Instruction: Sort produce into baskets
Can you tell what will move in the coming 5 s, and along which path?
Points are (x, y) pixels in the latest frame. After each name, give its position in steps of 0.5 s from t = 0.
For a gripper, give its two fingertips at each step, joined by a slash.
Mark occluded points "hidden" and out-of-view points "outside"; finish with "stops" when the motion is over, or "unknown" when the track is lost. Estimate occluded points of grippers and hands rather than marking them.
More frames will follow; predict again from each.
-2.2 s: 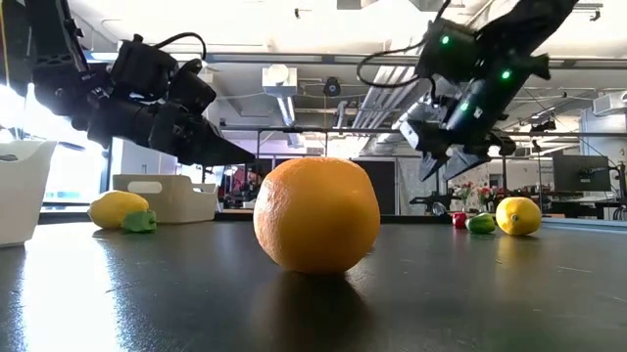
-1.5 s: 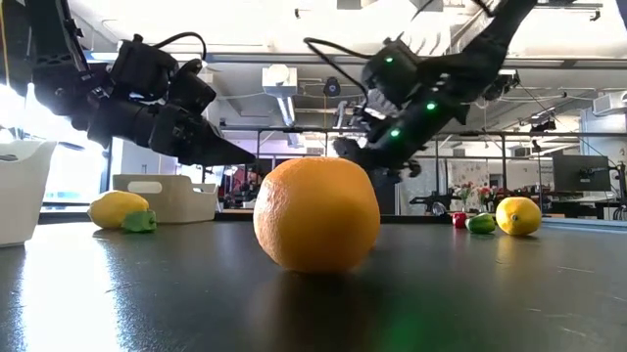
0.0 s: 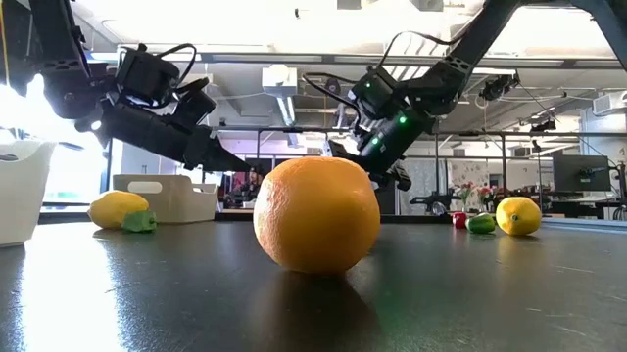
red toy pepper: hidden hidden hidden hidden (440, 138) (547, 104) hidden hidden hidden hidden hidden
right gripper: (331, 200)/(357, 204) (329, 207)/(354, 211) (338, 216)/(358, 217) (359, 205)/(370, 206) (426, 147)/(436, 148) (549, 101)/(559, 102) outside outside outside outside outside

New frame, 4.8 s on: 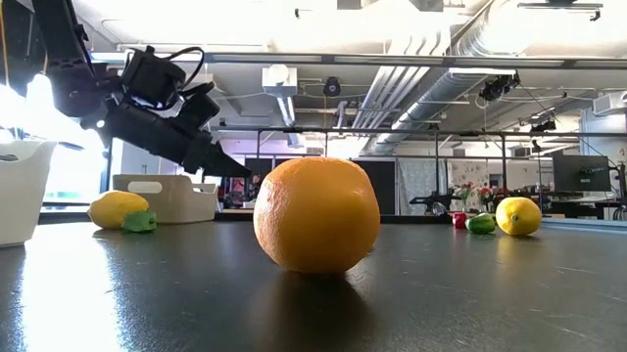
left gripper: (252, 174)/(251, 171) (252, 174)/(251, 171) (252, 174)/(251, 171) (253, 173)/(252, 170) (254, 173)/(253, 170) (256, 173)/(255, 170) (256, 173)/(255, 170) (255, 174)/(254, 171) (255, 175)/(254, 172) (253, 173)/(252, 169) (252, 163)/(252, 157)
right gripper: outside outside outside outside outside (362, 173)/(368, 180) (356, 187)/(363, 194) (352, 205)/(358, 212) (351, 230)/(355, 236) (343, 196)/(347, 201) (317, 159)/(321, 164)

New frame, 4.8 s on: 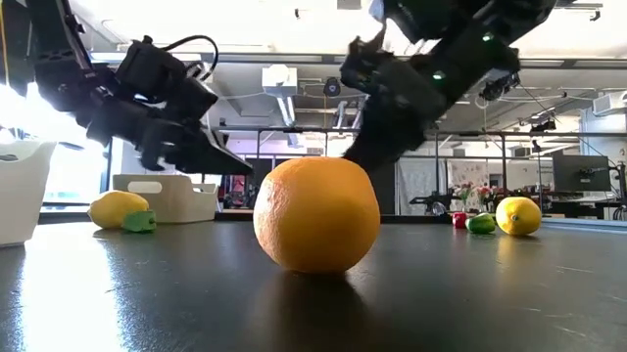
small green vegetable: hidden (298, 152) (292, 146) (289, 141) (290, 142) (293, 146) (296, 149) (278, 149) hidden hidden hidden
left gripper: (252, 172)/(251, 167) (256, 148)/(257, 142) (271, 123)/(275, 114) (278, 124)/(282, 116) (285, 129)/(289, 121) (287, 137)/(290, 129) (286, 145)/(288, 138) (267, 141)/(270, 136) (229, 157)/(232, 153) (190, 173)/(194, 169) (161, 186)/(167, 183)
right gripper: (338, 166)/(342, 171) (296, 151)/(299, 156) (290, 146)/(293, 152) (284, 138)/(288, 144) (283, 137)/(287, 143) (286, 138)/(289, 144) (288, 136)/(292, 143) (303, 130)/(307, 135) (304, 134)/(308, 139) (306, 138)/(309, 143) (308, 141)/(311, 146)

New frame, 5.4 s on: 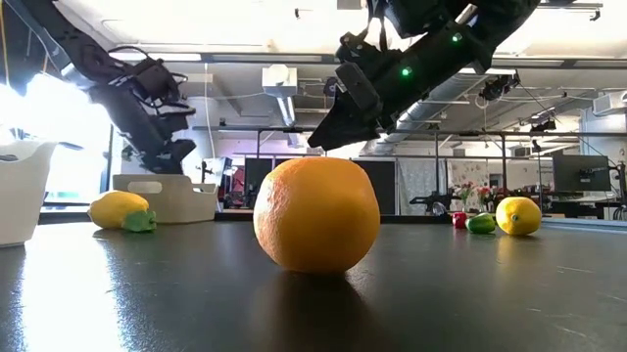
yellow lemon: hidden hidden hidden hidden hidden hidden hidden hidden (260, 161) (253, 157) (246, 152)
left gripper: (168, 186)/(178, 182) (213, 150)/(213, 146) (216, 132)/(215, 128) (216, 129)/(216, 126) (215, 131)/(215, 128) (214, 134)/(214, 131) (213, 137)/(213, 134) (216, 142)/(216, 133) (225, 146)/(224, 129) (229, 140)/(224, 135) (232, 133)/(224, 142)
right gripper: (308, 141)/(311, 146) (312, 149)/(317, 154) (309, 167)/(331, 174) (302, 178)/(329, 185) (297, 189)/(324, 195) (301, 203)/(326, 208) (297, 200)/(321, 206) (280, 182)/(301, 190) (263, 164)/(274, 175) (258, 159)/(265, 171) (252, 154)/(256, 167)

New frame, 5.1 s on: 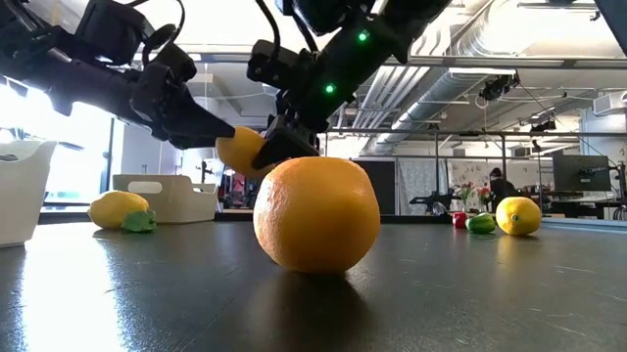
right gripper: (251, 154)/(254, 166) (253, 138)/(280, 145) (261, 139)/(295, 144) (274, 151)/(302, 157) (287, 163)/(310, 169) (293, 168)/(314, 174) (295, 168)/(316, 174) (296, 168)/(316, 174) (298, 169)/(318, 175) (299, 169)/(319, 175) (325, 168)/(344, 171)

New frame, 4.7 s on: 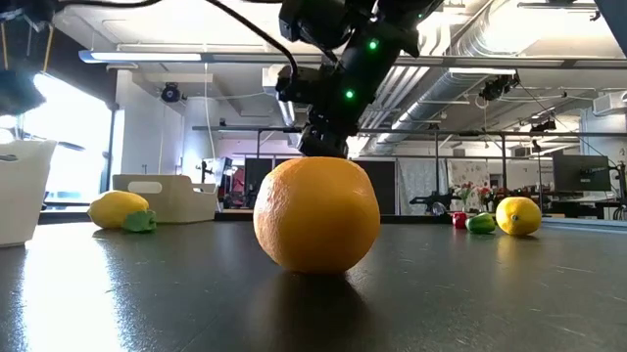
small red bell pepper: (459, 220) (459, 220) (459, 220) (459, 220) (459, 220) (458, 214) (453, 200) (448, 186) (446, 178) hidden hidden
left gripper: outside outside outside (250, 95)/(249, 91) (255, 121)/(254, 117) (257, 137)/(256, 133) (256, 138)/(255, 134) (255, 138)/(254, 135) (258, 132)/(257, 128) (266, 117)/(266, 114) (268, 115)/(267, 112)
right gripper: (299, 169)/(319, 175) (342, 167)/(360, 169) (385, 165)/(401, 162) (431, 178)/(443, 174) (432, 191)/(453, 188) (434, 196)/(457, 194) (435, 191)/(454, 186) (436, 185)/(451, 179) (437, 182)/(450, 174) outside outside

